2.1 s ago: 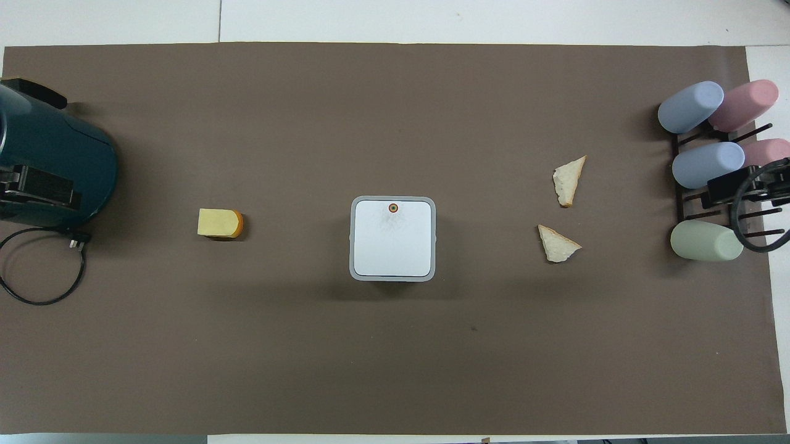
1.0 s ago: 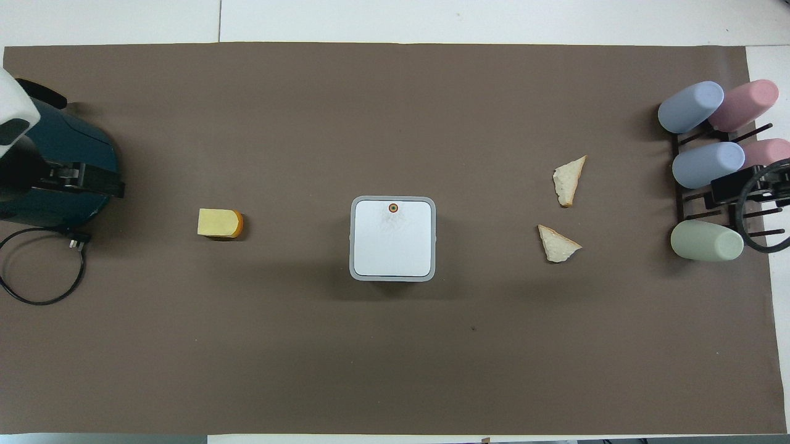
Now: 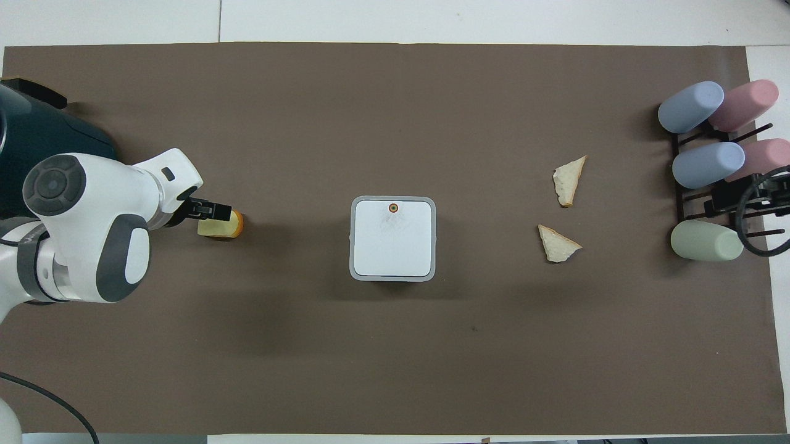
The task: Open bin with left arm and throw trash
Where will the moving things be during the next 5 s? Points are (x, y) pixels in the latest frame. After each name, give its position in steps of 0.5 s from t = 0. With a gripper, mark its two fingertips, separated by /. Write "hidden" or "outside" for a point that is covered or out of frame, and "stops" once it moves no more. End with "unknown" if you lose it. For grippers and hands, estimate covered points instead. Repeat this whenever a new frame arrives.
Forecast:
white bin lid: (393, 238) (393, 238) (393, 238) (393, 238) (393, 239) (393, 268) stops
yellow sponge cake piece: (220, 223) (220, 223) hidden hidden (220, 223) hidden (220, 223) (220, 223) (219, 223) (221, 217) (221, 205)
triangular bread piece: (557, 244) (557, 244) (557, 244) (557, 244) (557, 244) (557, 244) (557, 244) (557, 244) (557, 244) (558, 240) (555, 214)
robot's left gripper: (221, 211)/(177, 206) (240, 213)/(196, 208) (345, 186)/(322, 190) (383, 193)/(382, 193) (388, 208)/(387, 209) (317, 243)/(303, 245) (247, 214)/(196, 213) (239, 214)/(195, 209) (234, 220)/(207, 217) (216, 211)/(210, 210) (233, 198)/(226, 198)
robot's right gripper: (776, 207)/(710, 209) (767, 213)/(703, 215) (751, 205)/(688, 209) (747, 206)/(683, 210) (746, 206)/(683, 210) (668, 187)/(614, 192) (587, 214)/(544, 222) (563, 228)/(528, 238) (563, 230)/(534, 240) (553, 235)/(542, 239) (556, 192)/(548, 194)

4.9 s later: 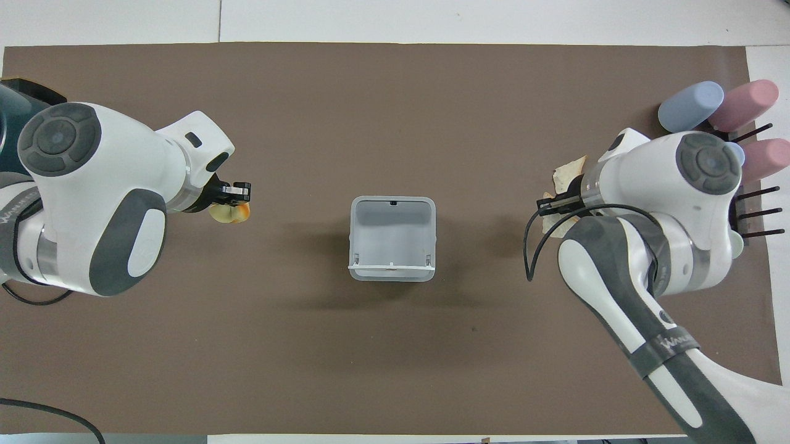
yellow sponge cake piece: (228, 206) (196, 201) (194, 202) (195, 202) (214, 201) (320, 214) hidden (393, 223) stops
triangular bread piece: (562, 220) (533, 195) (409, 205) (380, 221) (393, 250) (396, 258) stops
narrow triangular bread piece: (568, 180) hidden (568, 180) (568, 180) (568, 180) hidden (568, 180) (568, 180) (568, 180) (567, 180) (510, 168)
robot's left gripper: (232, 199)/(225, 199) (200, 191)/(192, 191) (197, 192)/(189, 192) (199, 192)/(191, 192) (207, 189)/(199, 189) (325, 200)/(318, 200) (396, 218)/(369, 218) (397, 222)/(345, 222) (300, 198)/(246, 201) (171, 183)/(111, 184) (102, 183)/(34, 182)
robot's right gripper: (556, 207)/(545, 210) (526, 181)/(520, 181) (401, 184)/(394, 183) (389, 203)/(375, 199) (426, 204)/(385, 193) (539, 156)/(499, 160) (573, 195)/(542, 196) (572, 201)/(541, 203) (579, 198)/(550, 200) (566, 199)/(560, 199) (547, 177)/(542, 177)

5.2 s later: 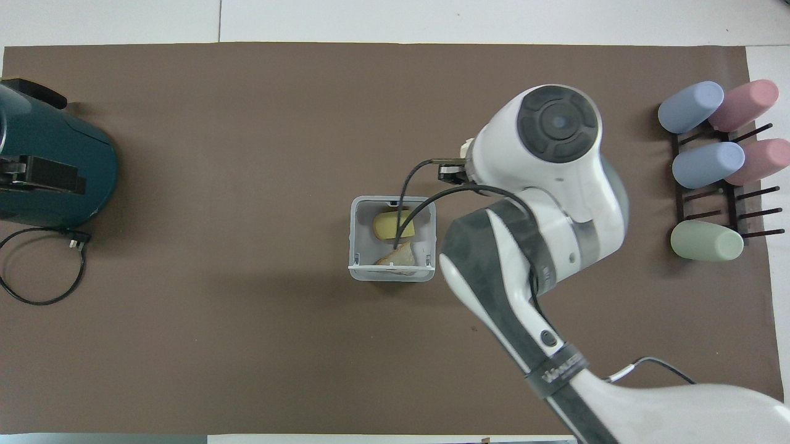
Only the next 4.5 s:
narrow triangular bread piece: (476, 160) hidden hidden hidden (390, 222) (394, 223) stops
robot's right gripper: (467, 184)/(461, 184) (395, 219)/(390, 217) (387, 226)/(382, 223) (375, 217)/(371, 213) (364, 216)/(362, 211) (371, 231)/(358, 192) (481, 188)/(441, 152) (666, 190)/(602, 176) (757, 232)/(686, 222) (765, 225)/(697, 217)

